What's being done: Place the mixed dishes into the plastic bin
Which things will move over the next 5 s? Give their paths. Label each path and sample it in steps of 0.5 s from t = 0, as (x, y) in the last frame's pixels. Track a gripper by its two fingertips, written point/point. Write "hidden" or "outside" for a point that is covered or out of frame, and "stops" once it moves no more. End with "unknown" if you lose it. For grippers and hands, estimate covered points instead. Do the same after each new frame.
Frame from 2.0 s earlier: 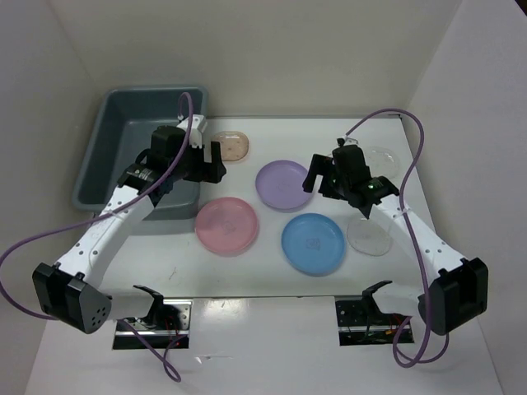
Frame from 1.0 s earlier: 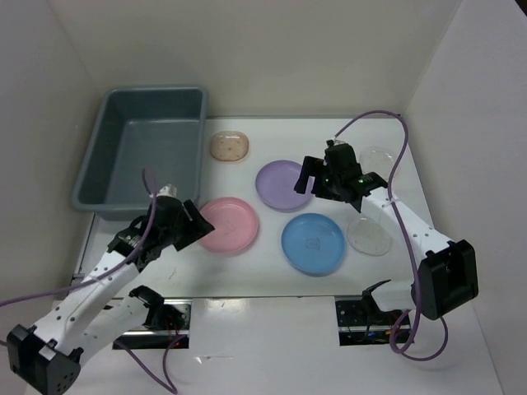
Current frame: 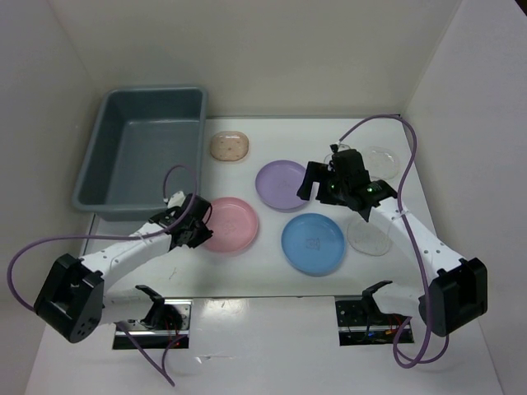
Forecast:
pink plate: (226, 225) (226, 225) (227, 225) (227, 224) (233, 228) (255, 227) (242, 187) (172, 132) (148, 159) (151, 176) (145, 180)
robot's left gripper: (205, 239)/(209, 237) (202, 245)/(205, 243) (211, 259)/(216, 255) (213, 252)/(219, 247) (215, 255)/(219, 252) (224, 252)/(224, 252) (234, 193)/(234, 193) (148, 137)/(148, 137) (120, 169)/(120, 169) (120, 180)/(133, 170) (163, 124)/(182, 114)

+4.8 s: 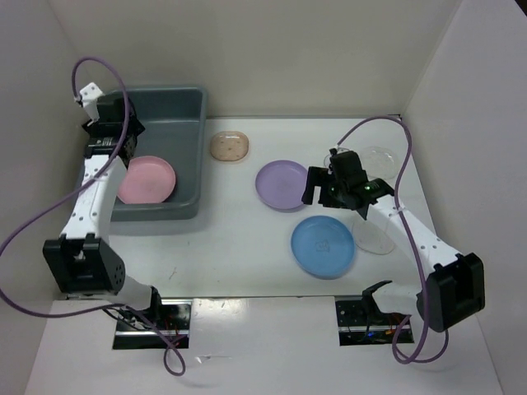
purple plate: (284, 184) (284, 184) (285, 184) (286, 185) (284, 185) (280, 184) (279, 186) (279, 187) (279, 187) (277, 182) (265, 136)
robot's left gripper: (115, 138)/(132, 125) (245, 167)/(264, 164) (253, 183)/(270, 181) (253, 191)/(263, 190) (259, 187)/(260, 187) (210, 121)/(210, 121) (193, 131)/(212, 119) (242, 172)/(254, 166) (242, 187)/(250, 183) (248, 188)/(248, 188) (252, 166)/(252, 166)
robot's right gripper: (303, 198)/(330, 202) (304, 186)/(330, 191) (318, 184)/(344, 191) (321, 188)/(348, 195) (322, 189)/(349, 197) (319, 193)/(346, 201) stops

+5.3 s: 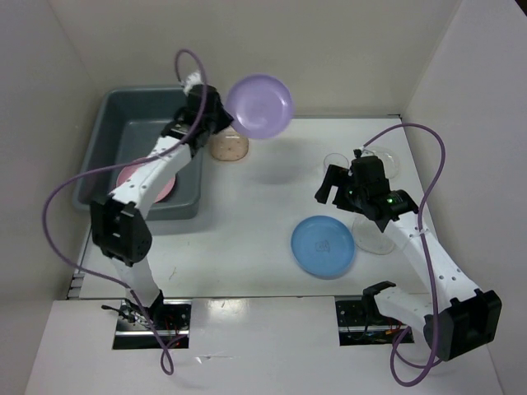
pink plate: (145, 180) (145, 180) (140, 182) (136, 184) stops
purple plate: (259, 107) (194, 142) (159, 168) (152, 170) (145, 172) (135, 182) stops
robot's left gripper: (229, 117)/(229, 117) (123, 148)/(123, 148) (133, 181)/(133, 181) (124, 185)/(124, 185) (112, 192)/(129, 175) (106, 139)/(126, 122) (245, 190)/(264, 186) (273, 227)/(291, 226) (284, 237)/(293, 237) (276, 228)/(285, 227) (286, 230)/(295, 230)
robot's right gripper: (317, 195)/(343, 202) (317, 195)/(343, 202) (317, 195)/(343, 202) (317, 195)/(343, 202) (316, 196)/(342, 203) (315, 197)/(341, 203) (321, 183)/(348, 191) (330, 170)/(357, 181) stops

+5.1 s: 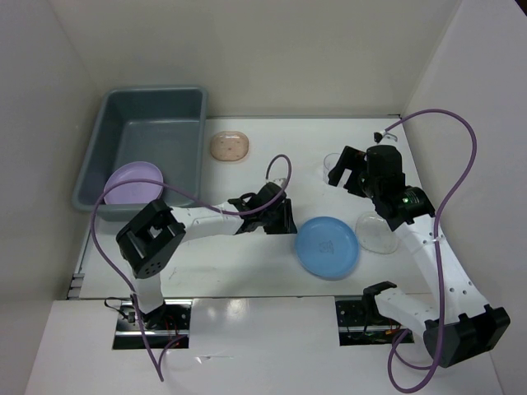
blue plate: (327, 247) (327, 246) (294, 202) (207, 139) (144, 143) (136, 174) (134, 183) stops
robot's left gripper: (287, 232)/(296, 231) (296, 241)/(301, 241) (286, 219)/(286, 219) (175, 127)/(175, 127) (111, 166)/(111, 166) (111, 181)/(112, 180) (99, 175)/(112, 165) (182, 123)/(207, 119) (227, 132)/(249, 135) (235, 146)/(248, 149) (239, 158)/(249, 161)

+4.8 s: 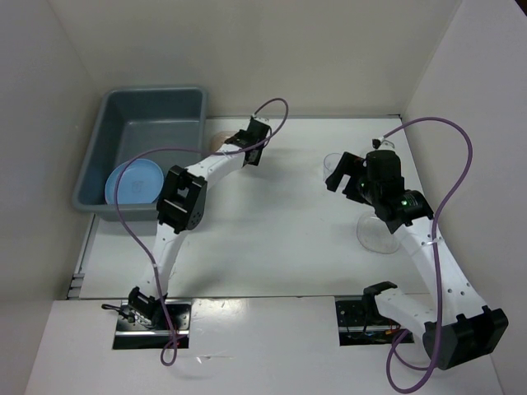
small translucent brown dish: (229, 146) (229, 146) (225, 125) (221, 100) (217, 76) (146, 137) (138, 160) (138, 176) (136, 183) stops
robot's left gripper: (239, 155)/(250, 159) (238, 158)/(248, 161) (240, 158)/(243, 159) (244, 154)/(244, 154) (239, 80)/(239, 80) (175, 143)/(175, 143) (160, 156)/(160, 156) (155, 167)/(159, 167) (175, 134)/(187, 133) (268, 150)/(278, 150) (266, 170)/(276, 170)
robot's right gripper: (328, 180)/(355, 190) (329, 182)/(356, 191) (328, 183)/(356, 192) (327, 184)/(354, 192) (324, 183)/(350, 191) (322, 183)/(348, 190) (321, 186)/(346, 194) (324, 187)/(349, 196) (321, 187)/(346, 196) (336, 157)/(359, 167) (376, 167)/(376, 167)

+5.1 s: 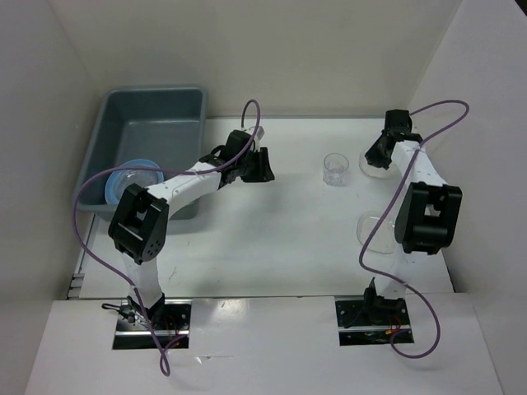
clear cup: (335, 169) (335, 169) (331, 168) (312, 167) (289, 165) (288, 165) (288, 165) (287, 165) (285, 165) (245, 147) (159, 113)
robot's left gripper: (264, 177)/(274, 177) (263, 178)/(273, 179) (263, 178)/(272, 179) (263, 179)/(272, 179) (261, 174)/(274, 174) (272, 146)/(286, 145) (272, 150)/(282, 150) (274, 156)/(278, 156) (276, 158)/(276, 158) (247, 117)/(247, 117) (141, 111)/(141, 111)
robot's right gripper: (370, 163)/(370, 163) (352, 168)/(352, 168) (345, 171)/(345, 171) (317, 176)/(317, 176) (293, 181)/(293, 181) (303, 174)/(303, 174) (317, 166)/(317, 166) (324, 165)/(324, 165) (326, 167)/(326, 167) (323, 177)/(323, 177) (326, 174)/(326, 174)

